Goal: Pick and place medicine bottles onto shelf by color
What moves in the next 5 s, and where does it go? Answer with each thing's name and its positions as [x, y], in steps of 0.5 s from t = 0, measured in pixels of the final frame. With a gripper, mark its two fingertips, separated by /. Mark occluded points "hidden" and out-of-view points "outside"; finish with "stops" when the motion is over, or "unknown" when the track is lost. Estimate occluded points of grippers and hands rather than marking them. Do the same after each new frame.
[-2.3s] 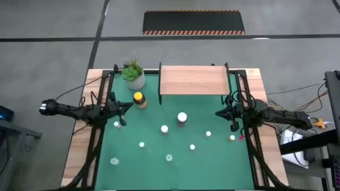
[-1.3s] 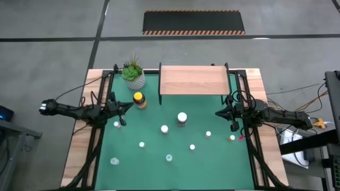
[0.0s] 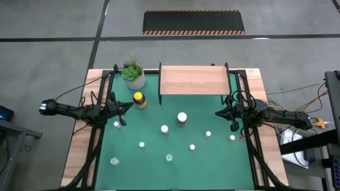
robot's left gripper: [134, 104]/[134, 104] [134, 104]/[134, 104] [134, 104]/[134, 104] [134, 104]/[134, 104] [131, 100]/[131, 100] [127, 96]/[127, 96] [125, 97]/[125, 97] [117, 98]/[117, 98] stops
robot's right gripper: [213, 115]/[213, 115] [213, 115]/[213, 115] [213, 115]/[213, 115] [213, 115]/[213, 115] [213, 113]/[213, 113] [215, 103]/[215, 103] [213, 101]/[213, 101] [205, 98]/[205, 98] [190, 111]/[190, 111] [180, 118]/[180, 118] [178, 121]/[179, 117]

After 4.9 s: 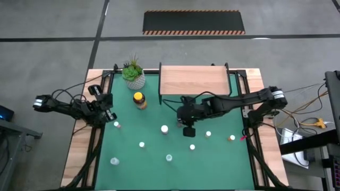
large white-capped medicine bottle: [182, 119] [181, 119] [181, 119] hidden hidden [173, 98] [176, 82] [176, 81] stops
robot's right gripper: [178, 120]/[178, 118] [182, 124]/[184, 113] [181, 123]/[183, 111] [180, 122]/[181, 114] [180, 121]/[180, 112] [176, 100]/[174, 91] [176, 82]/[174, 75] [175, 82]/[174, 73] [178, 78]/[178, 69] [185, 75]/[186, 74] [179, 76]/[179, 76]

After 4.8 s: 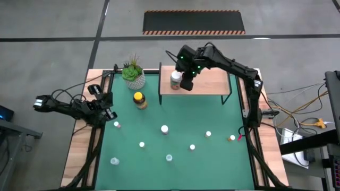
large white-capped medicine bottle: [176, 80] [171, 79] [168, 81] stops
robot's left gripper: [116, 94]/[116, 94] [116, 94]/[116, 94] [116, 94]/[116, 94] [116, 94]/[116, 94] [126, 100]/[126, 100] [141, 108]/[141, 108] [158, 113]/[158, 113] [161, 110]/[161, 110] [162, 113]/[162, 113] [127, 113]/[127, 113] [120, 121]/[123, 121]
robot's right gripper: [182, 78]/[182, 78] [176, 72]/[176, 72] [170, 72]/[171, 72] [174, 73]/[174, 72] [179, 103]/[179, 103] [182, 115]/[182, 115] [190, 121]/[190, 121] stops

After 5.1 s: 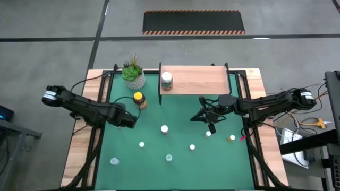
robot's left gripper: [119, 121]/[122, 123] [112, 124]/[119, 126] [115, 125]/[119, 126] [118, 125]/[121, 126] [138, 122]/[140, 124] [140, 126]/[142, 128] [139, 126]/[143, 130] [141, 120]/[144, 124] [137, 122]/[140, 126] [138, 124]/[138, 124] [140, 126]/[140, 126]

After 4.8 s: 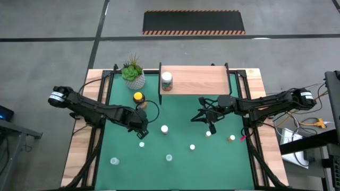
small pink medicine bottle: hidden hidden hidden [140, 127] [140, 127] [140, 127] [140, 127] [140, 127] [140, 127] [146, 122] [163, 102]
robot's left gripper: [141, 125]/[141, 126] [140, 126]/[140, 126] [151, 125]/[151, 125] [146, 120]/[146, 120] [138, 116]/[138, 116] [133, 111]/[133, 111] stops
robot's right gripper: [190, 120]/[190, 120] [190, 121]/[190, 120] [189, 118]/[189, 118] [171, 119]/[170, 115] [155, 123]/[154, 116] [143, 126]/[142, 119] [139, 129]/[139, 122] [140, 130]/[139, 124] [139, 129]/[138, 125] [145, 125]/[144, 121] [165, 96]/[166, 92]

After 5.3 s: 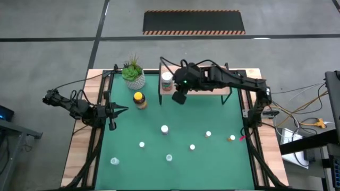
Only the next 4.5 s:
small pink medicine bottle: [176, 86] [188, 78] [193, 70] stops
robot's left gripper: [131, 110]/[131, 110] [131, 110]/[131, 110] [131, 110]/[131, 110] [131, 110]/[131, 110] [131, 110]/[131, 110] [131, 110]/[131, 110] [130, 109]/[130, 109] [134, 115]/[134, 115] [138, 118]/[138, 118] [130, 110]/[130, 110]
robot's right gripper: [176, 84]/[178, 81] [186, 79]/[188, 77] [191, 67]/[194, 66] [190, 69]/[193, 68] [191, 69]/[196, 66] [183, 93]/[186, 88] [173, 130]/[174, 123] [166, 135]/[167, 127] [168, 138]/[168, 128] [161, 134]/[163, 125]

